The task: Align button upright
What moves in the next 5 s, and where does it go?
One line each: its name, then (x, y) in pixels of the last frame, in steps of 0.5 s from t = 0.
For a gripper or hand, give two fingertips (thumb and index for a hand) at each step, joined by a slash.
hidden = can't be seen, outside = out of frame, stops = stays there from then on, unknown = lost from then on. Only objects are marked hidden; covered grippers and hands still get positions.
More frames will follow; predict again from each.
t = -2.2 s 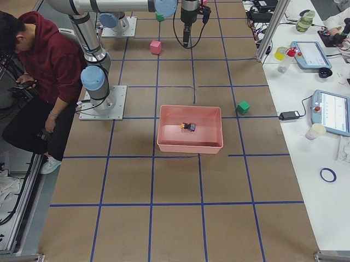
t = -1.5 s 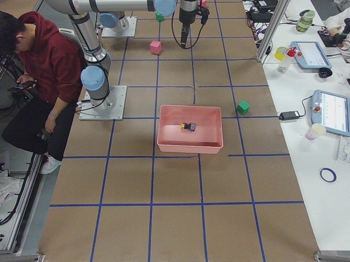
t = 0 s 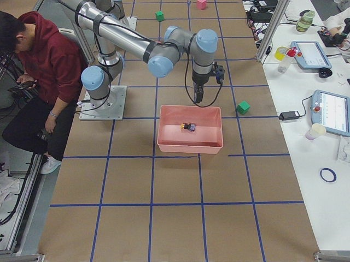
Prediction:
robot's right gripper: (197, 88)/(197, 102) (196, 108)/(196, 122) (195, 117)/(195, 131) (193, 123)/(192, 137) (192, 128)/(191, 135) (194, 130)/(194, 130) (193, 124)/(193, 124) (186, 118)/(185, 130) (184, 118)/(183, 132) (185, 122)/(184, 135) (183, 126)/(183, 134)

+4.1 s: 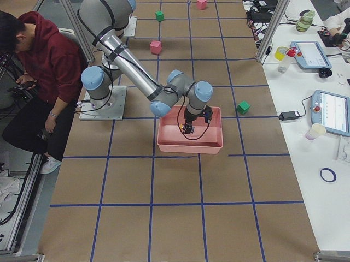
yellow-capped black push button: (187, 128) (188, 129) (188, 129) (190, 128) (196, 123) (202, 100) (208, 75) (208, 63) (205, 58) (203, 54) (203, 55)
hand on the left: (21, 83)/(16, 82) (23, 84)/(18, 83) (25, 85)/(20, 85) (29, 87)/(24, 89) (38, 93)/(31, 99) (39, 95)/(33, 101) (39, 97)/(34, 102) (35, 93)/(31, 98) (30, 87)/(27, 91) (28, 83)/(25, 88) (36, 92)/(30, 99)
hand on the right: (46, 129)/(49, 133) (46, 129)/(48, 133) (46, 129)/(48, 133) (44, 130)/(47, 133) (38, 132)/(42, 135) (44, 128)/(46, 132) (51, 122)/(51, 128) (51, 119)/(50, 126) (48, 117)/(46, 124) (45, 116)/(42, 122) (41, 116)/(39, 121)
robot's right gripper: (185, 119)/(184, 133) (184, 122)/(183, 135) (183, 127)/(183, 133) (185, 127)/(185, 132) (191, 122)/(191, 127) (202, 103)/(202, 107) (206, 73)/(207, 77) (205, 59)/(205, 62) (202, 54)/(202, 57) stops

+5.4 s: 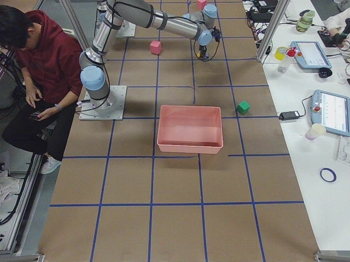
robot's left gripper: outside outside (187, 0)/(187, 8) (194, 16)/(195, 24) (202, 29)/(202, 36) (204, 39)/(204, 46) (201, 47)/(202, 54) (200, 50)/(201, 57) stops
robot's right gripper: (201, 51)/(201, 56) (202, 47)/(204, 56) (197, 43)/(200, 54) (189, 38)/(192, 48) (186, 38)/(189, 49) (185, 39)/(188, 49) stops

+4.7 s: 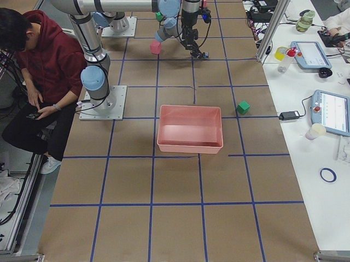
yellow-capped black push button: (203, 56) (197, 53) (192, 50) (189, 50) (190, 52) (191, 53) stops
robot's left gripper: (200, 55)/(200, 58) (200, 51)/(200, 54) (193, 47)/(193, 50) (186, 46)/(187, 49) (187, 51)/(189, 54) (190, 52)/(192, 55) (189, 52)/(191, 54) (187, 53)/(189, 55) (187, 54)/(190, 57) (190, 48)/(195, 53) (195, 29)/(200, 36)

